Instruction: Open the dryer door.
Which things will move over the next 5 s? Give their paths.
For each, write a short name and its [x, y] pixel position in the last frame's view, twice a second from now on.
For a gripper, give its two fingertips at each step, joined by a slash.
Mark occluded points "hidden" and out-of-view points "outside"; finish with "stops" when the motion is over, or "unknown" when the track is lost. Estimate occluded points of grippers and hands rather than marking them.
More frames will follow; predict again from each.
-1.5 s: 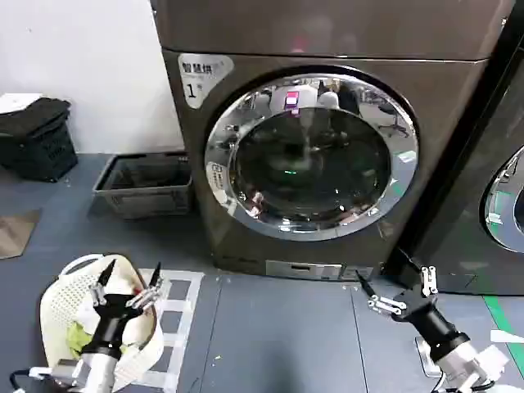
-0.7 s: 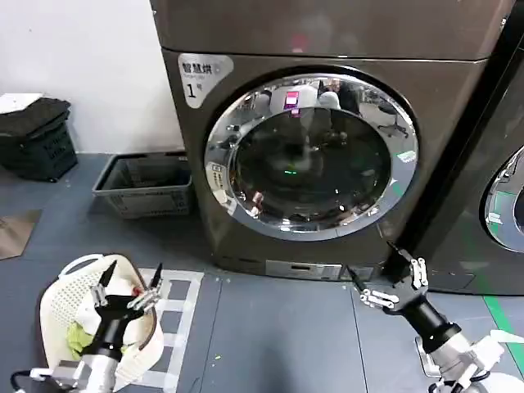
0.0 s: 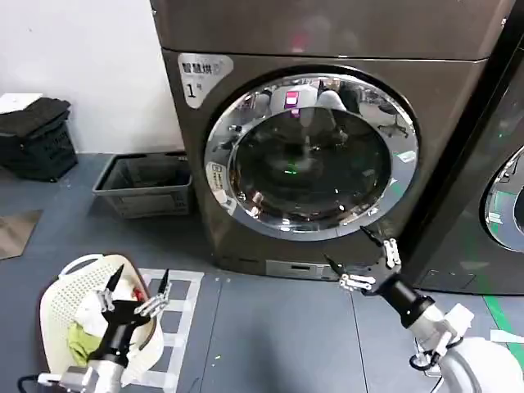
left gripper: [124, 264]/[168, 269] [126, 266]/[170, 272] [127, 269]/[172, 275] [129, 272]/[174, 278] stops
right gripper: [324, 255]/[360, 226] [308, 245]/[343, 216] [292, 234]/[325, 207] [276, 224]/[307, 197] [265, 219]/[295, 192] [255, 214]/[283, 186] [246, 209]/[275, 181] [238, 204]/[267, 177] [231, 202]/[260, 176] [224, 201]/[253, 175] [219, 200]/[246, 174]

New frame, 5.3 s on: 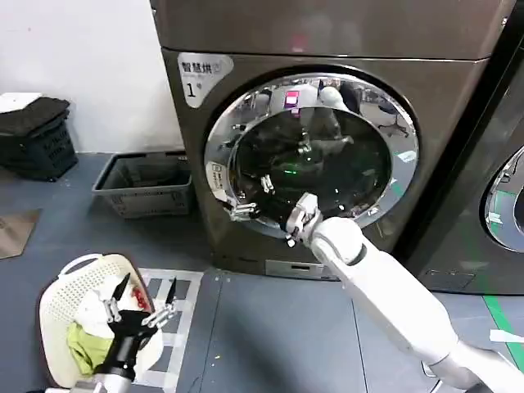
round chrome and glass dryer door: [311, 157] [311, 157] [311, 157] [311, 157] [311, 157] [310, 158] [307, 162] [304, 167] [303, 173] [302, 180] [305, 188]
left gripper: [130, 273]/[175, 278] [130, 273]/[175, 278] [132, 273]/[177, 278] [132, 273]/[178, 278] [132, 273]/[177, 278] [132, 273]/[177, 278] [129, 269]/[175, 275] [119, 257]/[165, 262] [107, 239]/[153, 243] [110, 218]/[153, 221] [137, 204]/[178, 214]
right gripper: [216, 199]/[242, 173] [213, 199]/[237, 172] [208, 198]/[232, 170] [203, 199]/[228, 170] [199, 201]/[227, 170] [197, 207]/[225, 174] [194, 220]/[223, 184] [193, 239]/[223, 198] [196, 259]/[225, 213] [203, 281]/[228, 229] [210, 302]/[234, 245]

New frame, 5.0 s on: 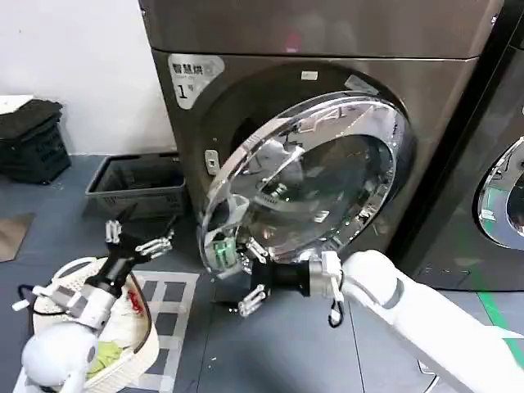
round chrome and glass dryer door: [305, 188] [309, 199] [314, 213] [326, 223] [339, 229] [349, 234] [356, 237] [385, 250] [418, 260] [439, 263] [466, 264]
left gripper: [137, 204]/[178, 214] [149, 195]/[188, 208] [174, 191]/[210, 210] [215, 200]/[244, 229] [236, 209]/[259, 246] [258, 219]/[276, 261] [282, 232]/[302, 275] [309, 242]/[330, 292] [330, 244]/[352, 291] [355, 250]/[372, 305] [390, 262]/[408, 317]
right gripper: [210, 302]/[234, 245] [224, 327]/[242, 262] [244, 364]/[259, 290] [269, 388]/[272, 302] [292, 387]/[293, 306] [316, 382]/[314, 309] [339, 367]/[335, 304] [369, 359]/[373, 297] [421, 353]/[442, 295] [486, 341]/[513, 302] outside

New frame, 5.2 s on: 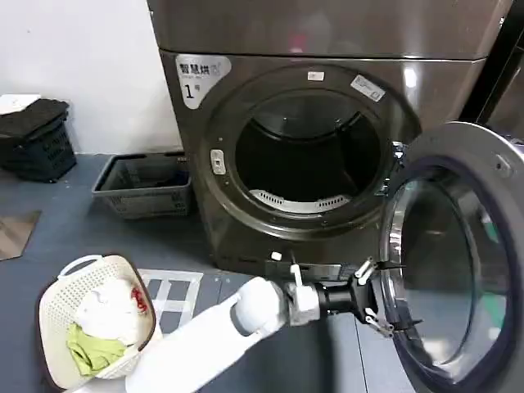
round chrome and glass dryer door: [478, 264] [490, 260] [502, 252] [505, 244] [509, 235] stops
left gripper: [405, 266]/[423, 320] [426, 265]/[443, 319] [445, 255]/[460, 308] [439, 248]/[456, 296] [433, 241]/[451, 285] [444, 242]/[464, 288] [465, 250]/[489, 307] [410, 237]/[440, 293] [296, 224]/[331, 262] [216, 236]/[251, 263] [157, 260]/[192, 269]

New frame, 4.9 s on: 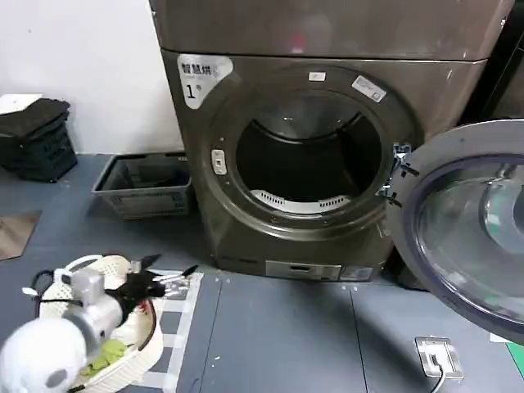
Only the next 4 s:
left gripper: [161, 255]/[198, 265] [142, 283]/[167, 282] [124, 305]/[141, 296] [109, 312]/[125, 303] [84, 312]/[100, 299] [70, 314]/[85, 299] [68, 320]/[83, 305] [65, 325]/[81, 310] [68, 328]/[84, 313]

